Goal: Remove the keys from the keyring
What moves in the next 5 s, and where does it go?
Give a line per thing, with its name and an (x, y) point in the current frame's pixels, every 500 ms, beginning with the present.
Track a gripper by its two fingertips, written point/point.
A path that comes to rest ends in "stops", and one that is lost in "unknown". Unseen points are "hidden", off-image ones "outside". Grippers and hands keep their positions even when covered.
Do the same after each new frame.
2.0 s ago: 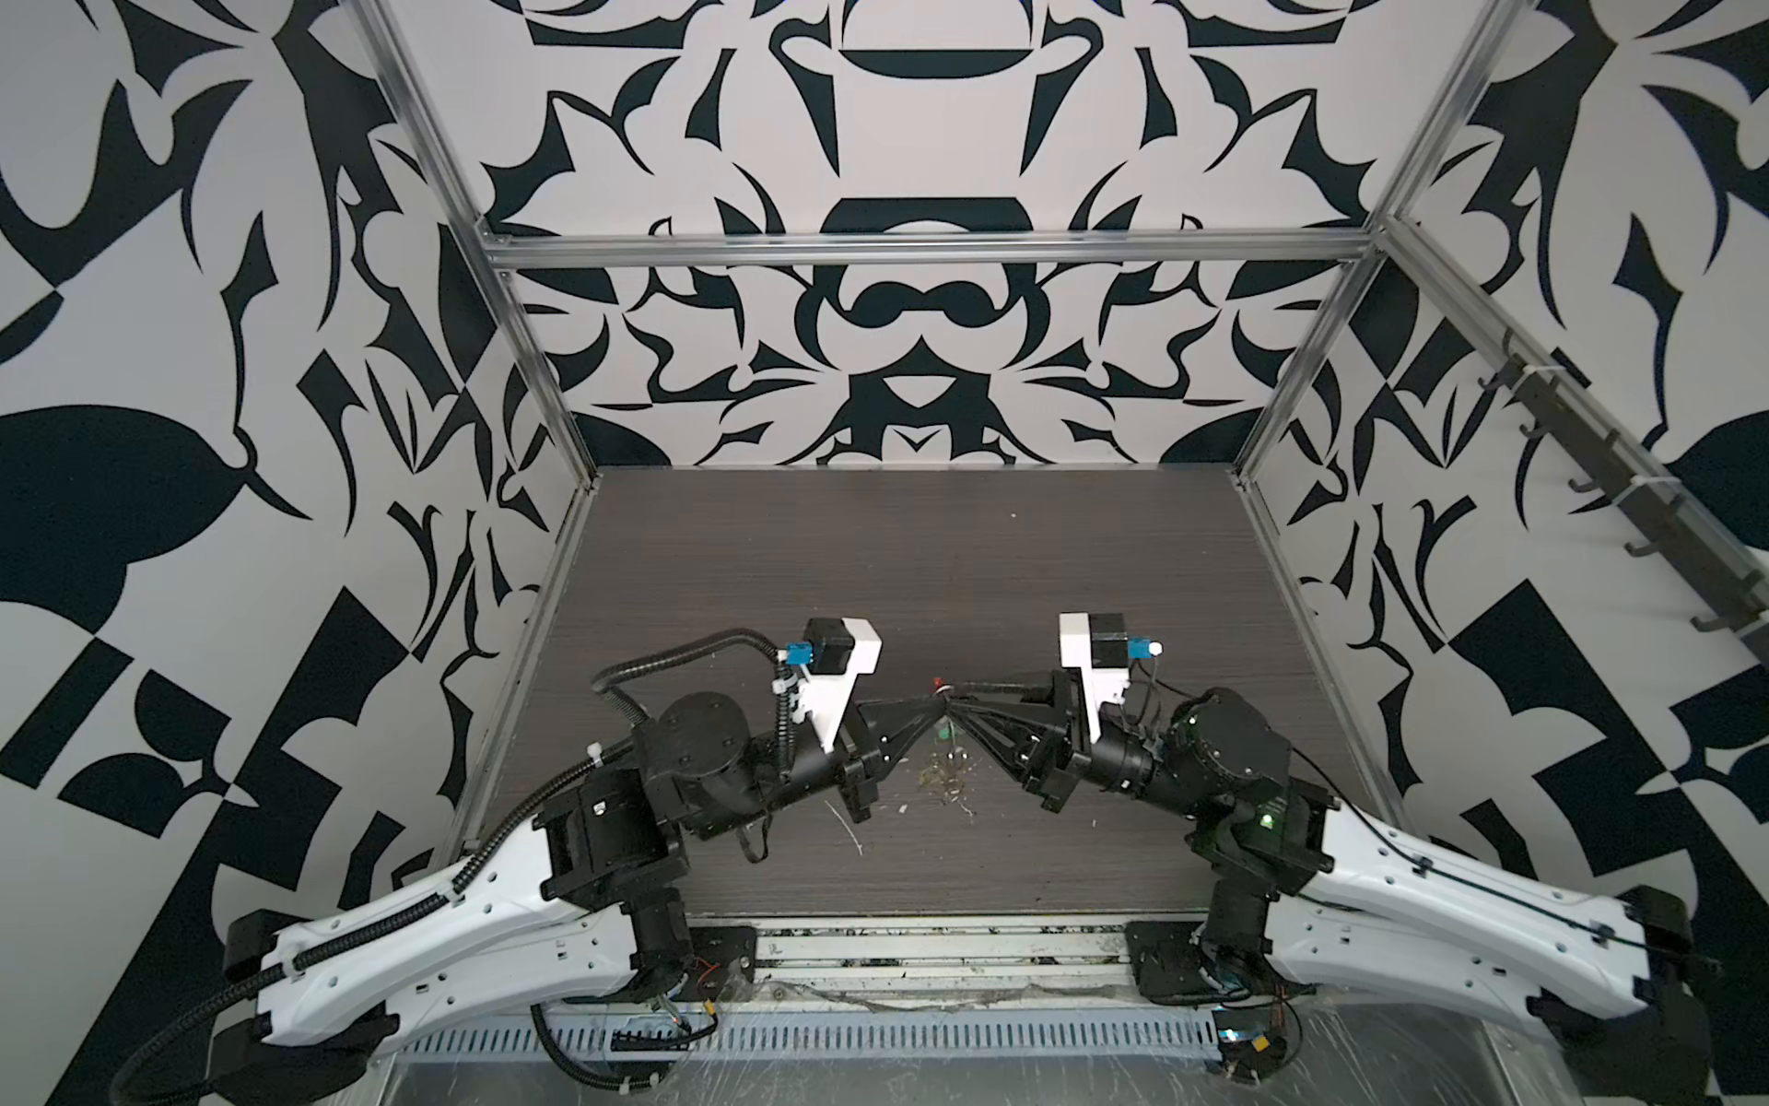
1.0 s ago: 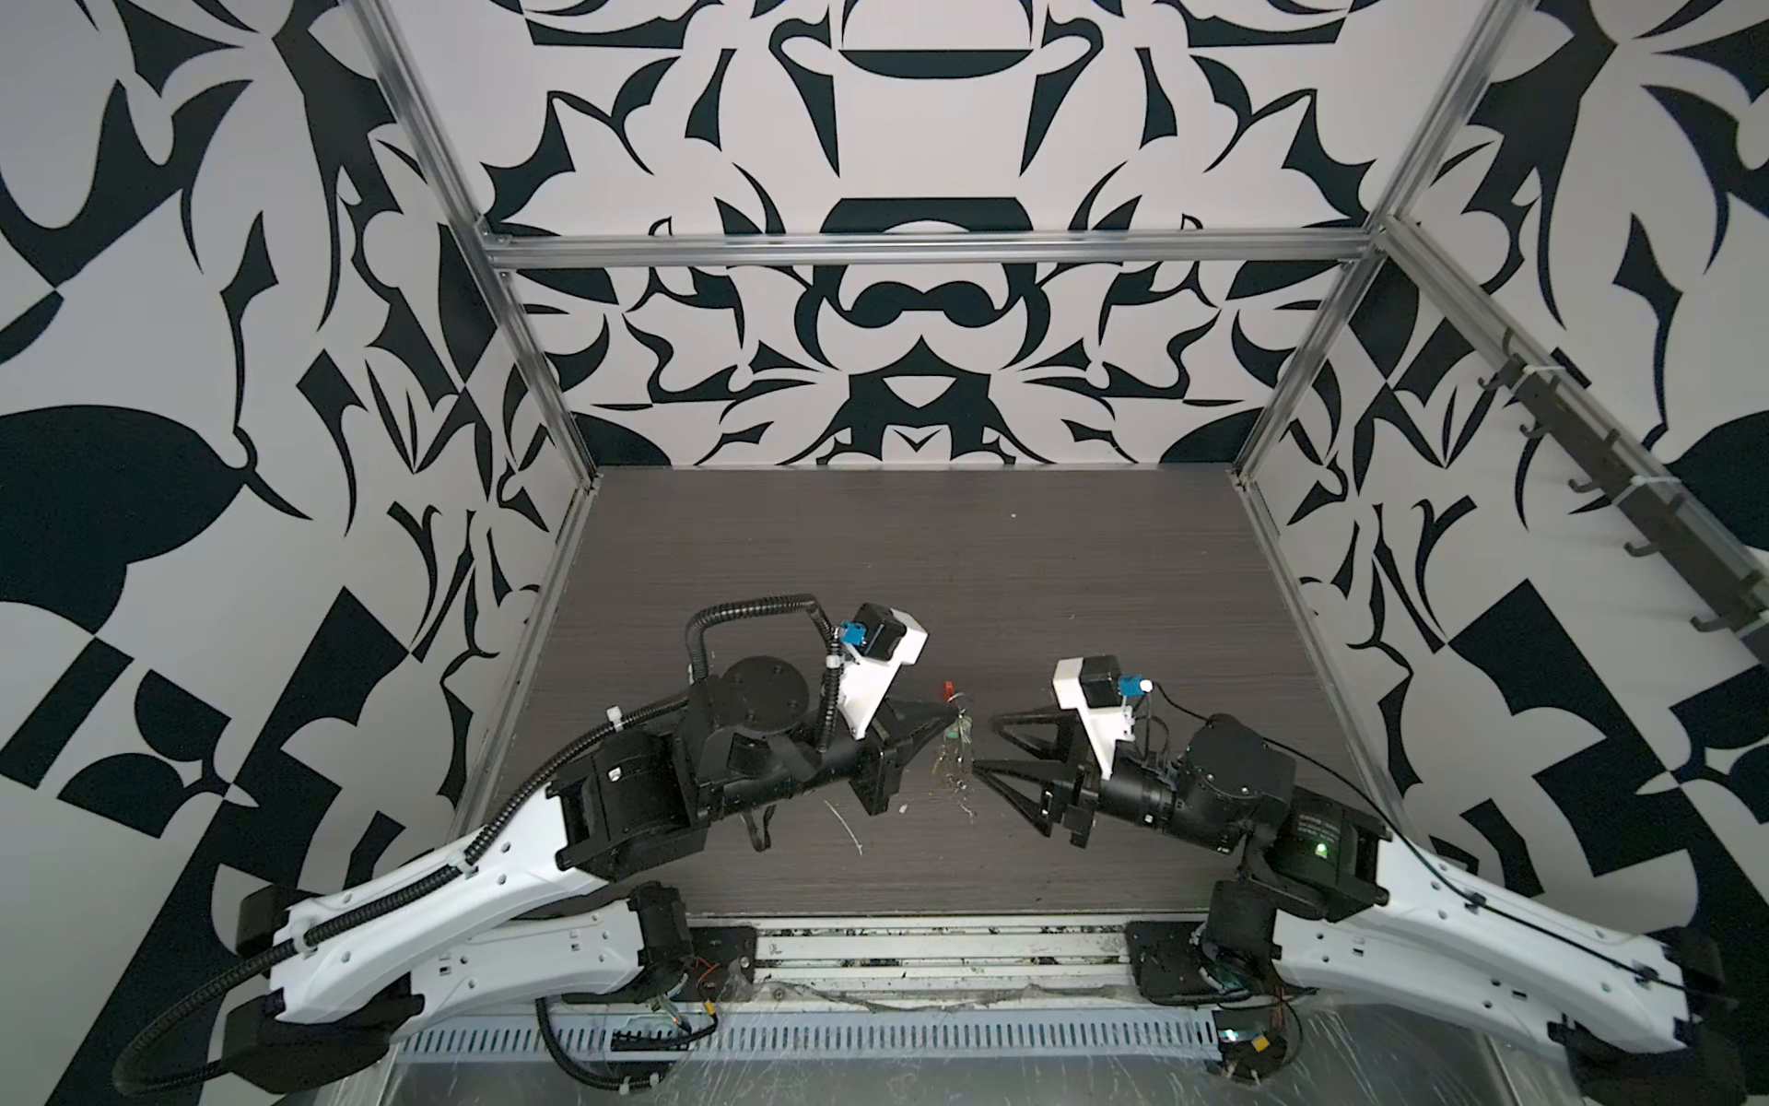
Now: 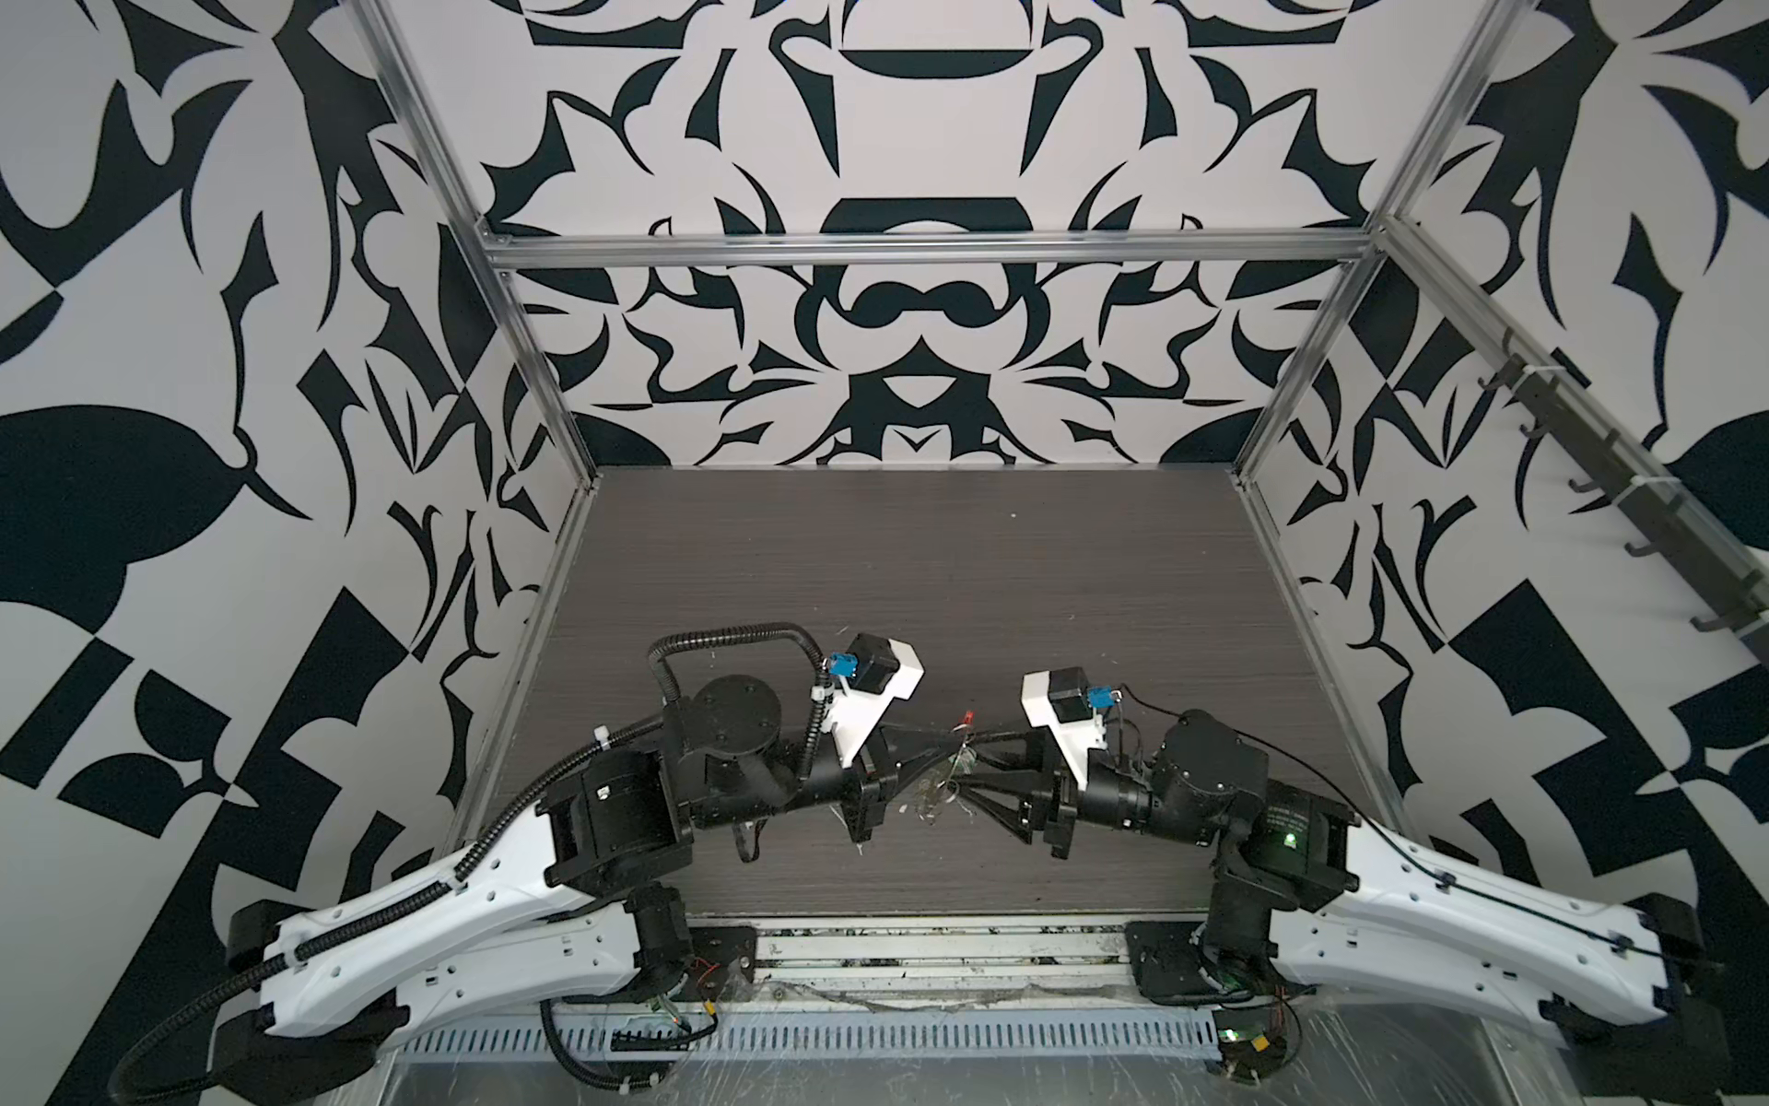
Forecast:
wire keyring with red clasp: (951, 763) (954, 755) (962, 750) (967, 741) (964, 730) (959, 722) (954, 726) (959, 713) (956, 706) stops
green-capped key: (959, 771) (967, 761) (980, 745) (992, 737) (995, 726) (990, 711) (984, 698) (984, 686) hidden hidden hidden
yellow-capped key: (926, 802) (932, 800) (953, 804) (966, 788) (961, 769) (970, 760) (955, 779) (962, 752) (956, 744) (950, 736) (950, 728)
robot's left gripper: (957, 740)/(957, 740) (955, 731)/(955, 731) (952, 715)/(952, 715) (956, 715)/(956, 715) (960, 702)/(960, 702) (951, 694)/(951, 694) (940, 683)/(940, 683) (941, 678)/(941, 678) stops
robot's right gripper: (950, 778)/(957, 743) (956, 750)/(956, 749) (979, 730)/(979, 729) (988, 723)/(989, 723) (994, 710)/(995, 709) (988, 699)/(988, 698) (978, 692)/(978, 691) (979, 682)/(979, 681) (985, 669)/(985, 668) stops

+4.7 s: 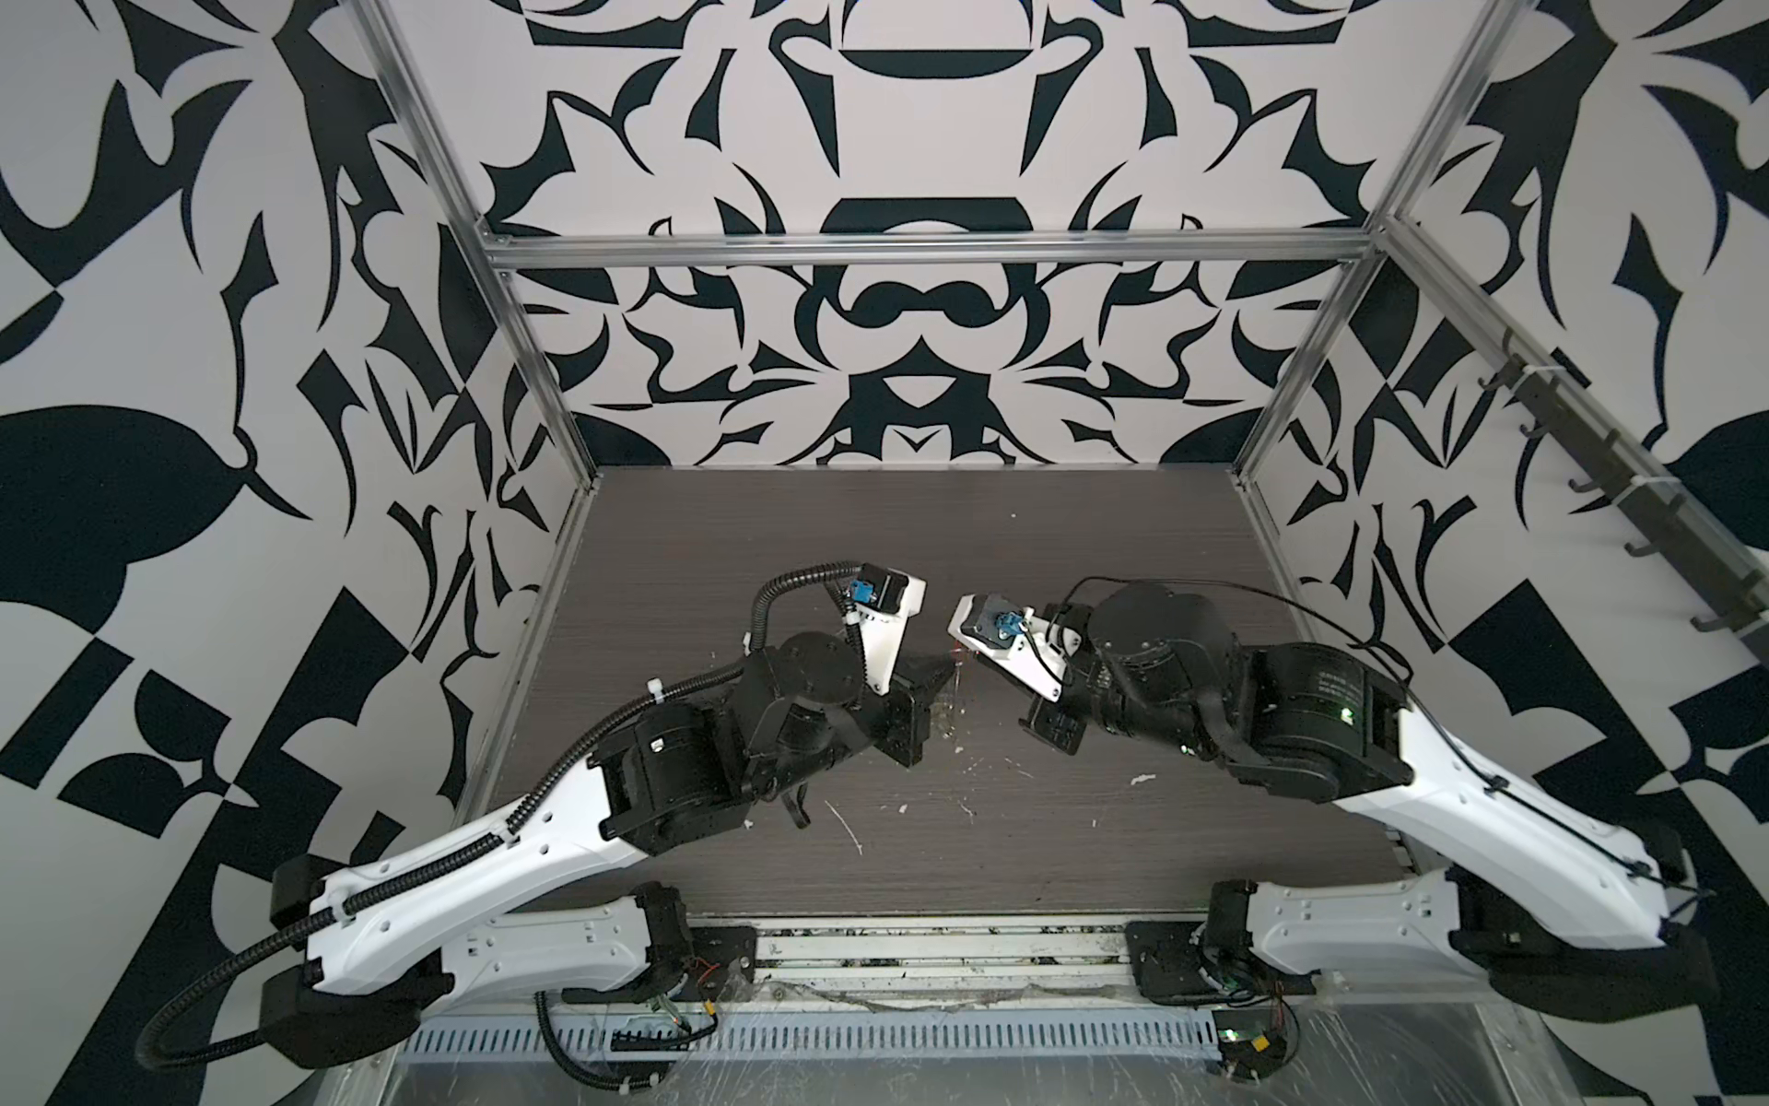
wire keyring with red clasp: (951, 697) (960, 698) (962, 702) (969, 738) (966, 756) (960, 766) (933, 747) stops
green-capped key: hidden hidden hidden hidden hidden (970, 776) (937, 755) (929, 738) (926, 744) (929, 750) (944, 737)
yellow-capped key: (943, 727) (957, 729) (959, 735) (960, 786) (961, 800) (951, 810) (922, 791) stops
robot's left gripper: (946, 663)/(946, 663) (957, 672)/(957, 672) (959, 674)/(959, 674) (968, 698)/(968, 698) (967, 738)/(967, 738) (956, 749)/(956, 749) (928, 728)/(928, 728) stops
robot's right gripper: (982, 651)/(982, 650) (985, 660)/(985, 659) (980, 658)/(980, 657) (985, 676)/(985, 675) (974, 661)/(979, 640) (960, 668)/(971, 627) (972, 728)/(990, 684) (949, 753)/(963, 708) (953, 757)/(966, 712) (951, 745)/(967, 705) (923, 758)/(936, 723)

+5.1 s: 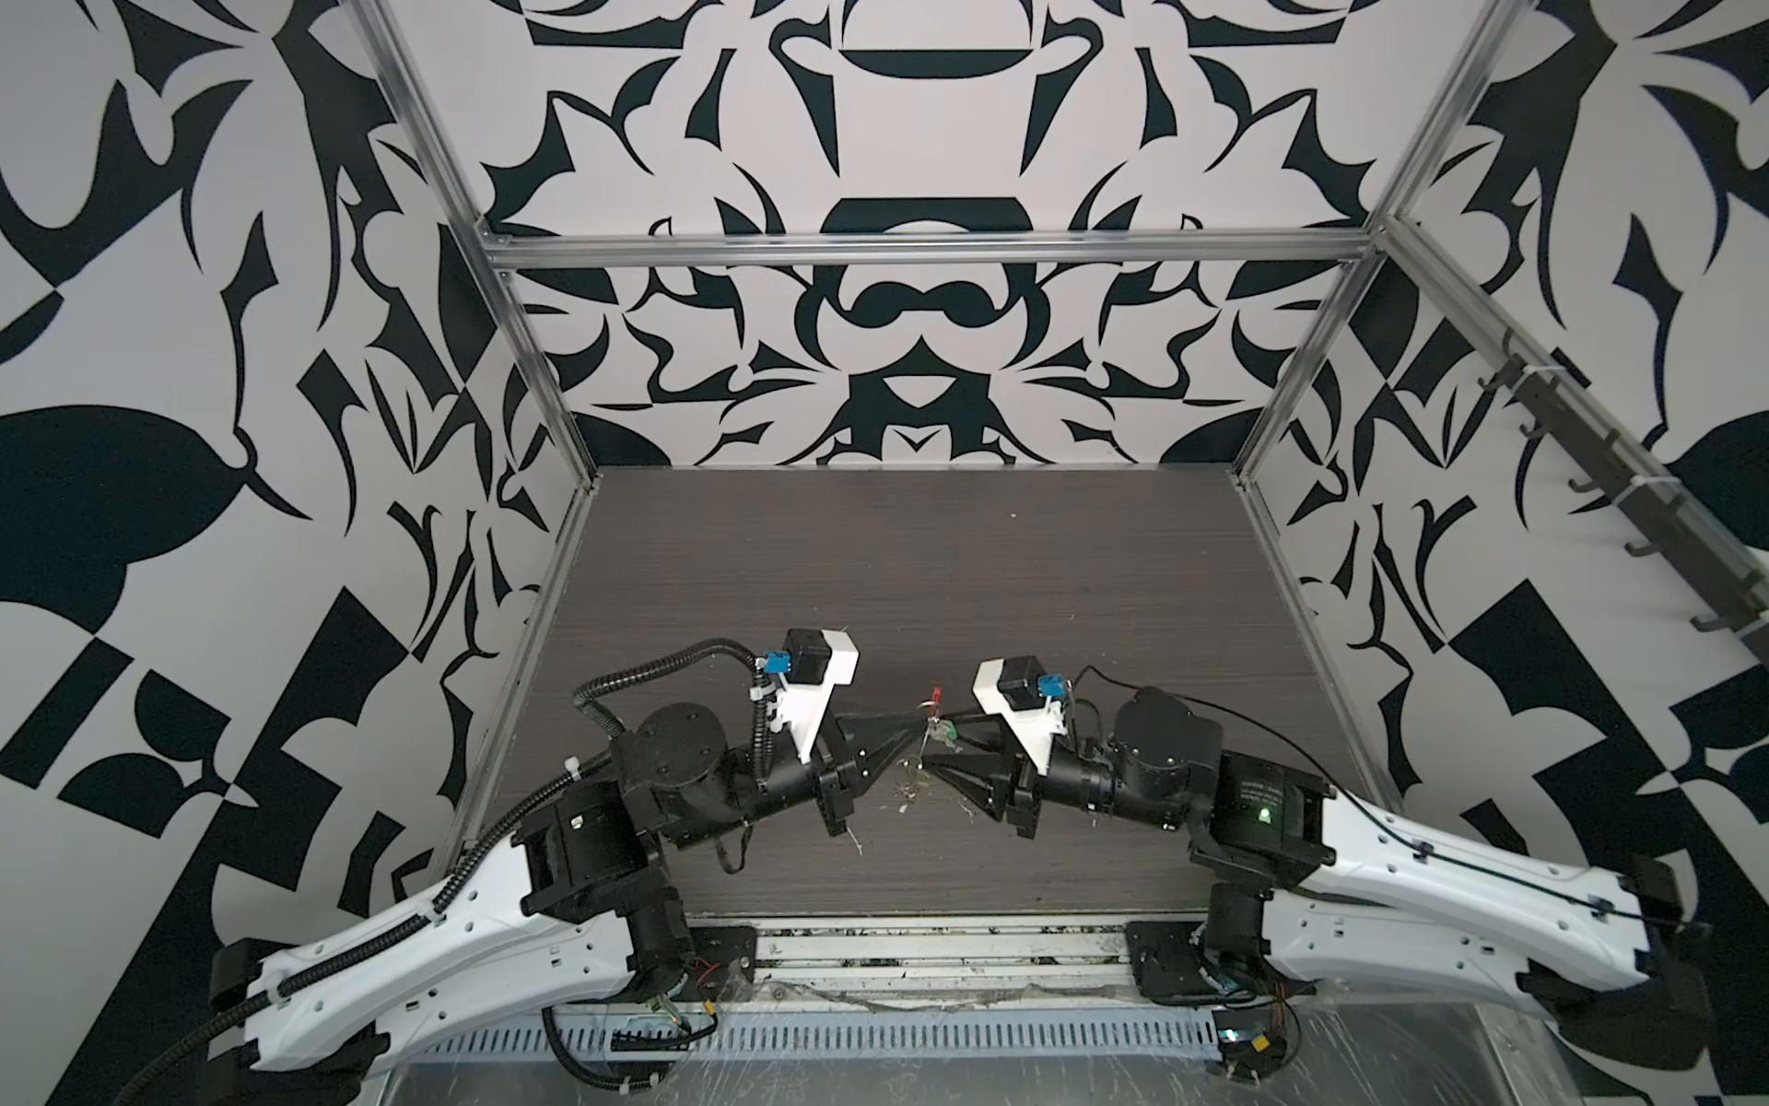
wire keyring with red clasp: (923, 738) (932, 741) (925, 730) (917, 715) (915, 709) (918, 705) (917, 700) (915, 696) (879, 655) (843, 623) (873, 638)
green-capped key: (945, 735) (940, 733) (948, 713) (945, 694) (943, 680) (943, 669) hidden hidden (890, 592) (888, 588) (905, 599)
yellow-capped key: (909, 785) (926, 796) (928, 783) (915, 762) (907, 757) (915, 755) (911, 748) (908, 741) hidden hidden (893, 691)
robot's left gripper: (923, 720)/(923, 720) (921, 719)/(921, 719) (913, 708)/(913, 708) (908, 696)/(908, 696) (913, 685)/(913, 685) (908, 684)/(908, 684) (905, 681)/(906, 681) (914, 684)/(914, 684) (929, 713)/(929, 713) (915, 749)/(915, 749) (881, 731)/(893, 741)
robot's right gripper: (923, 756)/(935, 723) (943, 737)/(943, 736) (963, 718)/(964, 717) (957, 702)/(957, 702) (952, 686)/(952, 686) (959, 675)/(959, 675) (946, 661)/(946, 661) (939, 650)/(939, 650) (918, 634)/(918, 634) (891, 584)/(891, 584) (919, 603)/(919, 603)

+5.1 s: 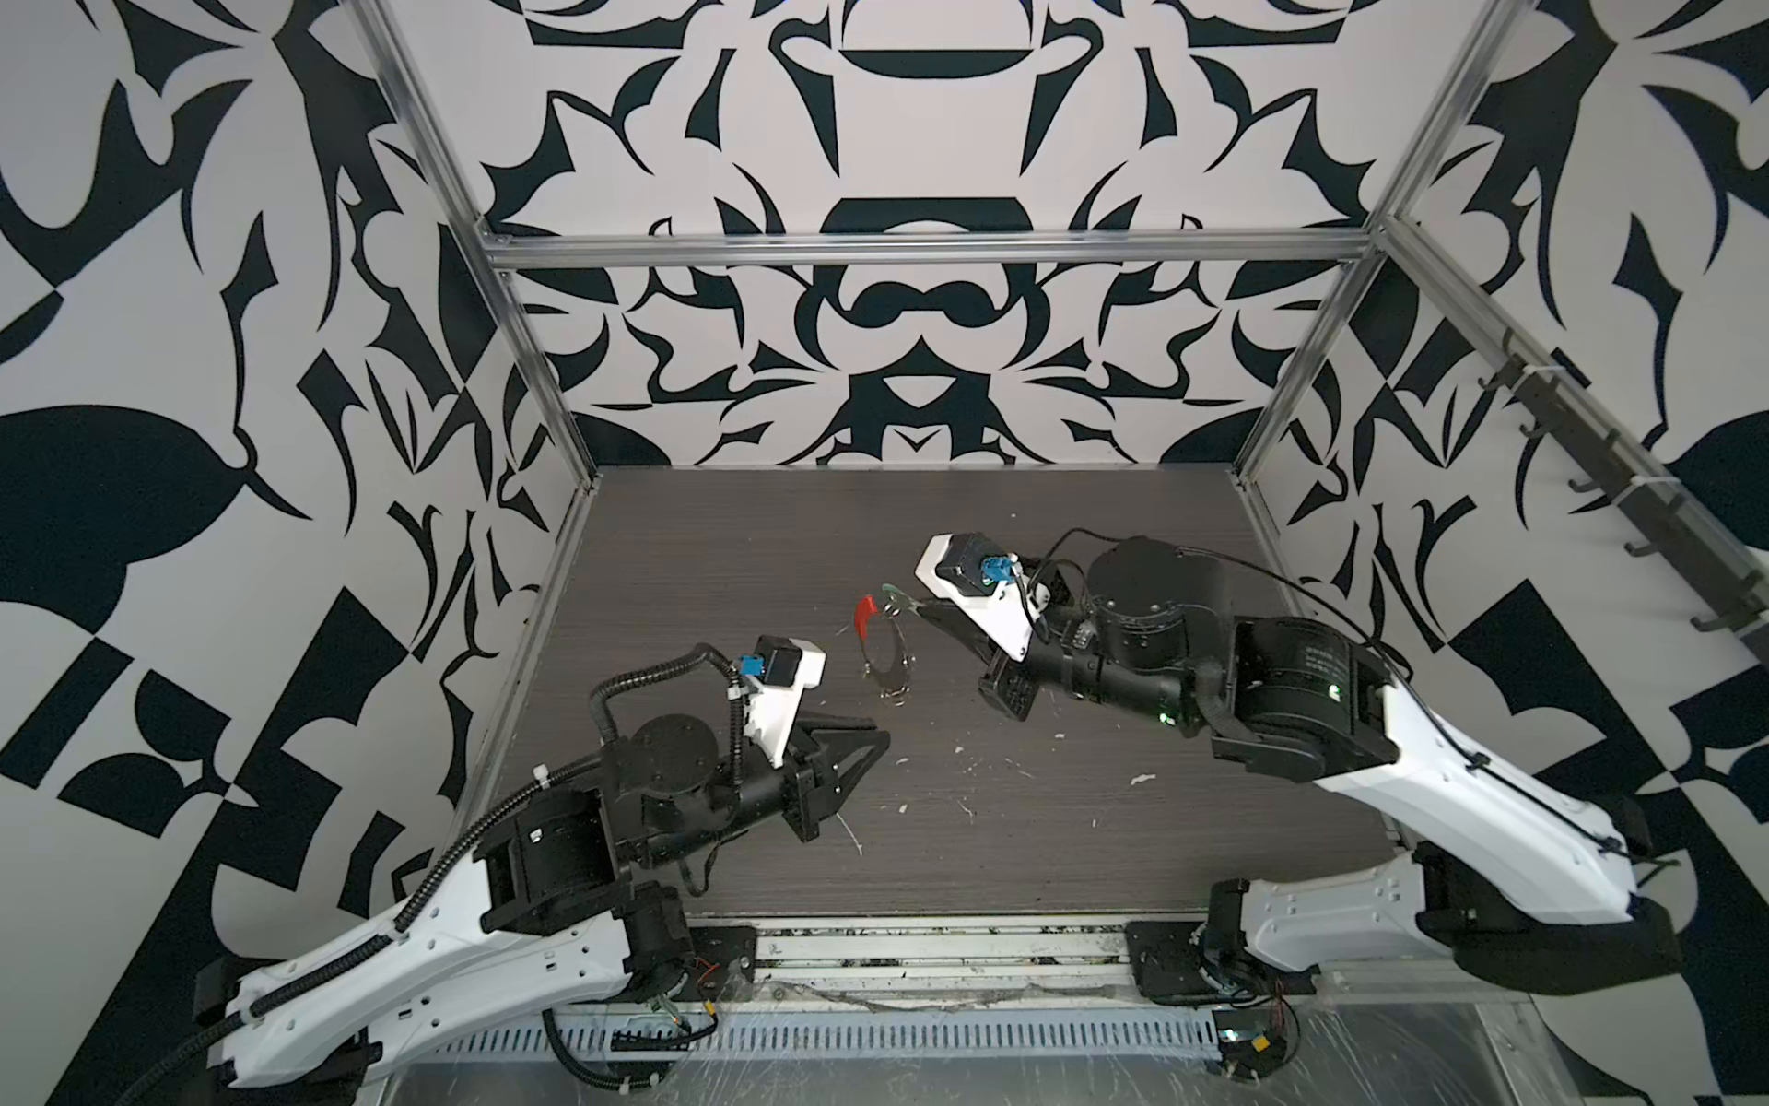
wire keyring with red clasp: (882, 641) (912, 675) (893, 669) (893, 676) stops
green-capped key: (909, 603) (915, 625) (918, 639) (913, 651) stops
yellow-capped key: (893, 691) (934, 741) (895, 719) (905, 719) (899, 760) (901, 724) (882, 738) (890, 752) (891, 742) (893, 740) (878, 721)
robot's left gripper: (874, 726)/(887, 737) (840, 680)/(860, 697) (866, 656)/(894, 681) (879, 652)/(904, 675) (874, 650)/(890, 666) (882, 656)/(892, 666) stops
robot's right gripper: (922, 607)/(922, 607) (926, 630)/(926, 630) (929, 642)/(929, 642) (923, 655)/(923, 655) stops

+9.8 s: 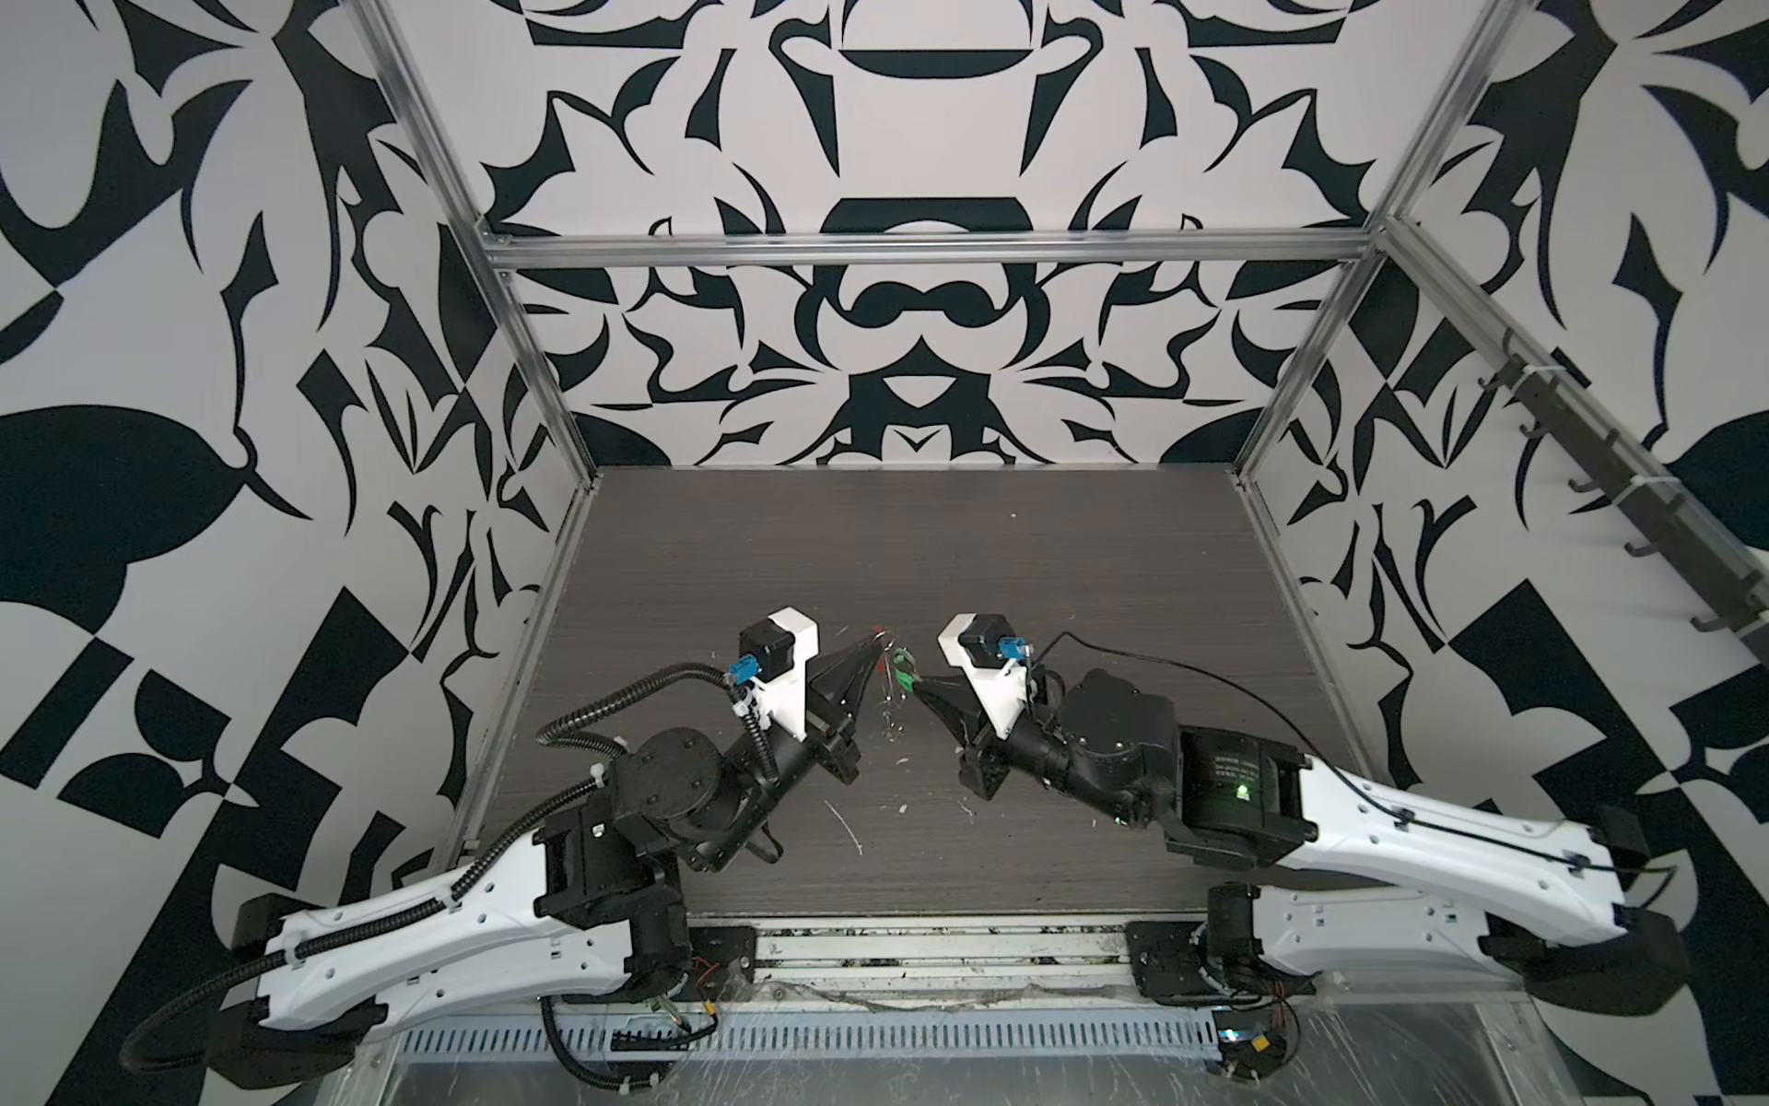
wire keyring with red clasp: (887, 680) (890, 689) (876, 691) (881, 705) (897, 741) (894, 763) (881, 769) (881, 774) (883, 773) (887, 766) (897, 763)
green-capped key: (907, 677) (900, 677) (888, 692) (891, 705) (898, 740) (893, 764) (884, 772) (889, 770) (905, 762) stops
yellow-capped key: (893, 724) (888, 747) (862, 744) (870, 759) (885, 784) (890, 802) (870, 814) (867, 826) (871, 819) (877, 810) (886, 819)
robot's left gripper: (870, 638)/(870, 639) (873, 642)/(873, 642) (874, 656)/(874, 656) (873, 673)/(873, 673) (872, 705)/(872, 705) (882, 734)/(882, 735) (879, 744)/(879, 744) (877, 747)/(877, 747) (872, 749)/(872, 749) (872, 749)/(872, 749) (872, 734)/(872, 734)
robot's right gripper: (916, 687)/(916, 687) (910, 689)/(910, 689) (887, 700)/(887, 700) (893, 729)/(904, 712) (950, 746)/(963, 707) (903, 755)/(913, 715) (877, 784)/(888, 742) (875, 778)/(883, 751) (894, 756)/(895, 754) (909, 753)/(910, 750) (909, 754)/(909, 752)

